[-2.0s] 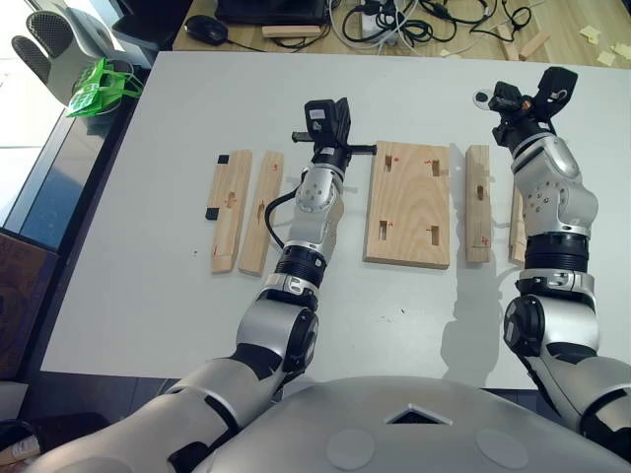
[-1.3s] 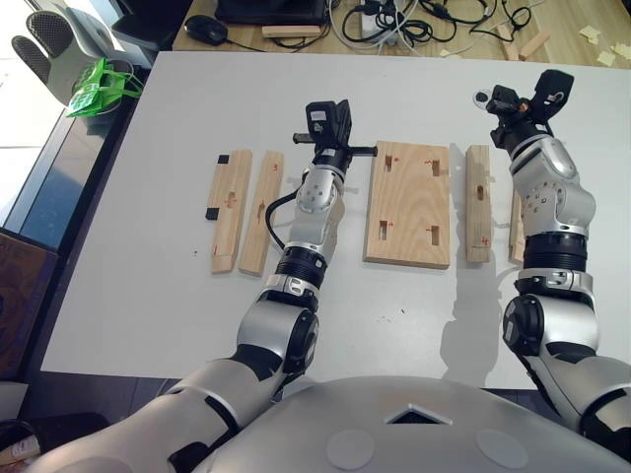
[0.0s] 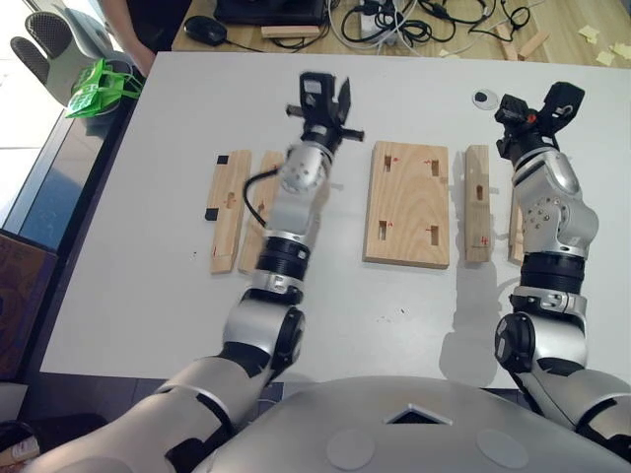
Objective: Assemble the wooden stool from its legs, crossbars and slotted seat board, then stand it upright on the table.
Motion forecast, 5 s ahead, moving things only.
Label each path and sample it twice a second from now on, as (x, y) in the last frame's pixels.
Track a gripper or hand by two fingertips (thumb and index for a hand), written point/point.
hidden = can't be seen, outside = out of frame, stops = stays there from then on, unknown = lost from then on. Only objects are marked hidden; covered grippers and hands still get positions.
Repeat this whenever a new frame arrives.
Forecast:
wooden crossbar with black ends: (218, 187) (218, 187) (220, 188) (226, 189) (232, 191) (241, 175) (287, 62) (358, 52) (388, 69) (392, 66) (435, 34)
wooden leg marked 1: (232, 211) (233, 211) (241, 212) (250, 213) (259, 215) stops
wooden leg marked 3: (261, 213) (261, 213) (264, 213) (271, 214) (279, 215) stops
left gripper: (321, 76)/(348, 78) (185, 167)/(236, 171) (175, 193)/(228, 201) (198, 201)/(236, 206) (220, 208)/(242, 208) (232, 196)/(248, 197) (268, 99)/(289, 107) (321, 88)/(341, 105) (346, 102)/(365, 121) (349, 100)/(367, 121) (314, 88)/(345, 115)
right gripper: (506, 96)/(511, 104) (504, 134)/(507, 142) (509, 146)/(512, 154) (508, 148)/(511, 156) (505, 150)/(508, 157) (495, 120)/(499, 129) (448, 22)/(454, 44) (400, 0)/(408, 36) (372, 0)/(387, 35) (387, 9)/(398, 37) (456, 2)/(467, 17)

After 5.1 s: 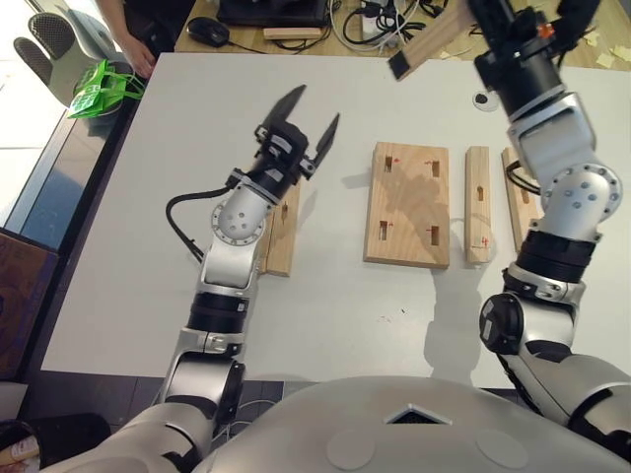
wooden crossbar with black ends: (446, 27) (521, 138) (551, 160) (555, 171) (548, 169) (537, 160) (537, 160) (536, 160) (536, 163) (541, 177) (564, 190)
wooden leg marked 2: (524, 207) (524, 207) (524, 207) (524, 206) (517, 204) (506, 196) (507, 196) (507, 195) (508, 194) (509, 192) (530, 192)
left gripper: (305, 85)/(339, 113) (199, 89)/(260, 90) (181, 108)/(244, 100) (179, 108)/(243, 102) (179, 108)/(243, 102) (182, 109)/(244, 103) (193, 112)/(252, 104) (191, 109)/(251, 101) (189, 106)/(250, 98) stops
right gripper: (471, 0)/(483, 12) (526, 107)/(531, 123) (555, 130)/(559, 144) (558, 144)/(562, 156) (549, 147)/(553, 159) (523, 155)/(527, 168) outside outside (496, 25)/(508, 41) (497, 151)/(509, 171) (527, 144)/(532, 166)

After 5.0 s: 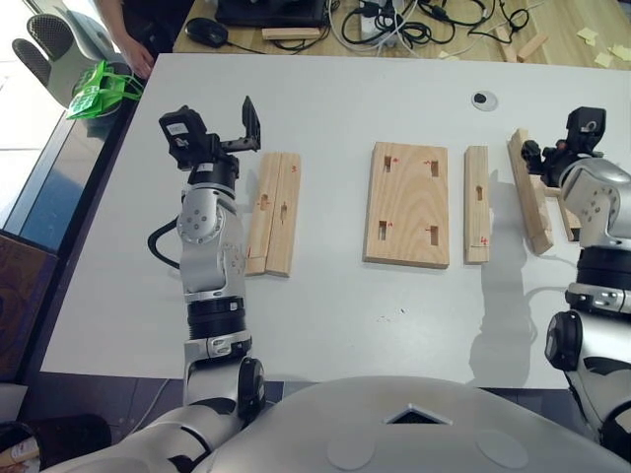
wooden crossbar with black ends: (564, 190) hidden hidden hidden (576, 80) (526, 66) (476, 53) (438, 49) (418, 61) (398, 24) (384, 30)
wooden leg marked 2: (530, 192) (530, 194) (531, 162) (532, 122) (517, 100) (477, 104) (438, 107) (405, 111) (384, 115) (354, 64) (325, 63)
left gripper: (185, 105)/(247, 96) (192, 105)/(253, 95) (191, 94)/(254, 83) (188, 80)/(253, 69) (208, 74)/(267, 61) (261, 77)/(303, 64) (315, 81)/(339, 67) (342, 84)/(356, 69) (331, 84)/(344, 71) (301, 23)/(322, 14) (264, 15)/(285, 1)
right gripper: (527, 144)/(532, 166) (515, 159)/(532, 165) (515, 130)/(535, 132) (517, 89)/(538, 91) (499, 68)/(518, 73) (451, 74)/(462, 87) (403, 81)/(405, 102) (366, 89)/(363, 118) (343, 99)/(341, 135) (408, 193)/(409, 223) (463, 265)/(464, 270)
human hand: (153, 63)/(147, 78) (154, 62)/(148, 77) (154, 62)/(149, 77) (155, 61)/(149, 76) (155, 61)/(149, 76) (153, 60)/(146, 75) (150, 60)/(144, 75) (149, 59)/(142, 75) (149, 59)/(142, 75) (150, 62)/(144, 76) (139, 68)/(131, 80)

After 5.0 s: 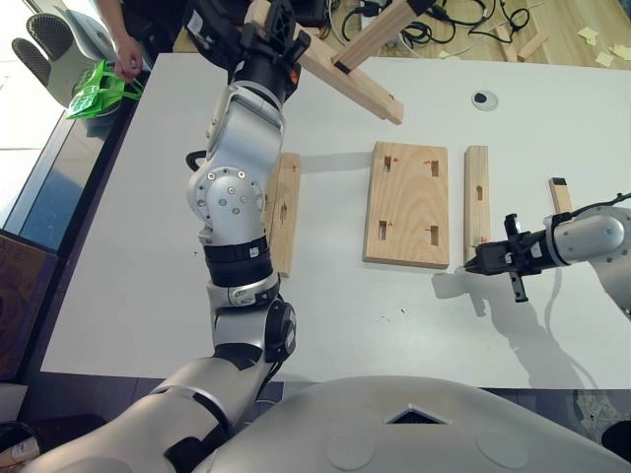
wooden crossbar with black ends: (384, 30) (392, 37) (342, 143) (356, 156) (368, 163) (374, 166) (372, 173) (369, 169) stops
wooden leg marked 2: (325, 63) (332, 69) (284, 134) (297, 151) (309, 153) (316, 146) (316, 146) (312, 143) stops
wooden leg marked 4: (476, 204) (473, 185) stops
slotted wooden seat board: (409, 204) (385, 198) (384, 197) (389, 199) (392, 198) (387, 190) (381, 182) stops
left gripper: (264, 15)/(285, 1) (273, 18)/(294, 3) (241, 84)/(270, 74) (252, 101)/(282, 92) (271, 102)/(300, 94) (284, 99)/(314, 91) (278, 81)/(319, 78) (249, 23)/(310, 25) (118, 60)/(180, 62) (192, 210)/(247, 216) (224, 244)/(268, 248)
right gripper: (463, 265)/(464, 270) (415, 233)/(416, 237) (478, 169)/(484, 167) (486, 167)/(493, 163) (485, 164)/(492, 160) (482, 161)/(489, 157) (481, 160)/(488, 156) (479, 162)/(486, 158) (474, 169)/(481, 166) (459, 186)/(467, 183) (453, 186)/(461, 183)
human hand: (139, 68)/(131, 80) (136, 70)/(127, 81) (141, 69)/(133, 81) (142, 69)/(134, 81) (142, 70)/(135, 83) (143, 71)/(136, 84) (145, 71)/(139, 85) (149, 68)/(143, 84) outside (153, 66)/(147, 82) (153, 66)/(147, 82)

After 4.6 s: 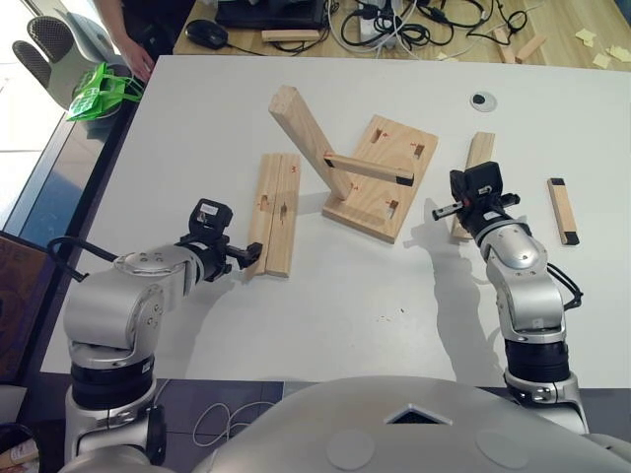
wooden leg marked 1: (263, 213) (263, 212) (265, 210) (275, 193) (279, 145) hidden hidden (320, 2) (330, 5) hidden hidden
wooden leg marked 3: (284, 214) (288, 214) (292, 215) stops
left gripper: (207, 239)/(260, 246) (228, 245)/(270, 249) (246, 246)/(277, 246) (255, 219)/(280, 220) (263, 177)/(286, 178) outside outside (301, 0)/(345, 0) (315, 0)/(363, 0) (311, 0)/(353, 0) outside
right gripper: (456, 189)/(464, 186) (452, 185)/(460, 182) (465, 152)/(472, 154) (541, 29)/(546, 47) (592, 0)/(599, 5) outside outside outside outside outside outside
human hand: (153, 66)/(147, 82) (153, 67)/(147, 82) (154, 67)/(148, 83) (155, 68)/(149, 83) (152, 65)/(146, 80) outside outside (141, 62)/(130, 76) (141, 67)/(131, 82) (134, 61)/(123, 77) outside

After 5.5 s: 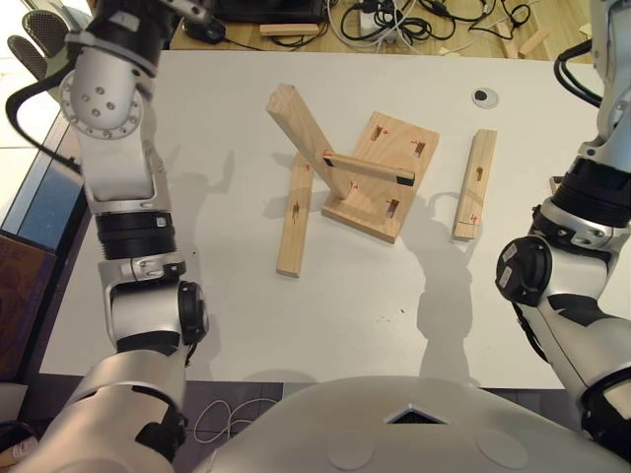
wooden crossbar with black ends: (369, 169) (369, 169) (369, 169) (369, 169) (370, 169) (371, 169) (368, 169) (408, 170) (412, 167) (422, 168) (436, 170)
wooden leg marked 1: hidden hidden (527, 102) (501, 137) (486, 164) (481, 172) (472, 169) (501, 157) (502, 156) (499, 153) (497, 149)
wooden leg marked 2: (312, 143) (312, 143) (312, 143) (312, 143) (312, 143) (313, 143) (311, 141) (349, 157) (353, 156) (364, 162) (380, 170)
slotted wooden seat board: (381, 178) (381, 178) (381, 178) (381, 178) (381, 178) (381, 178) (381, 178) (396, 177) (395, 174) (396, 176) (399, 179)
left gripper: outside outside (280, 188)/(334, 225) (313, 198)/(364, 240) (321, 198)/(372, 241) (315, 195)/(366, 236) (312, 193)/(363, 233) (310, 191)/(361, 230) stops
right gripper: outside outside (547, 61)/(549, 85) (517, 98)/(522, 121) (499, 128)/(505, 149) (493, 138)/(500, 158) (482, 135)/(489, 155) (506, 123)/(514, 144) (512, 120)/(519, 142) (504, 119)/(512, 140) (495, 117)/(505, 137)

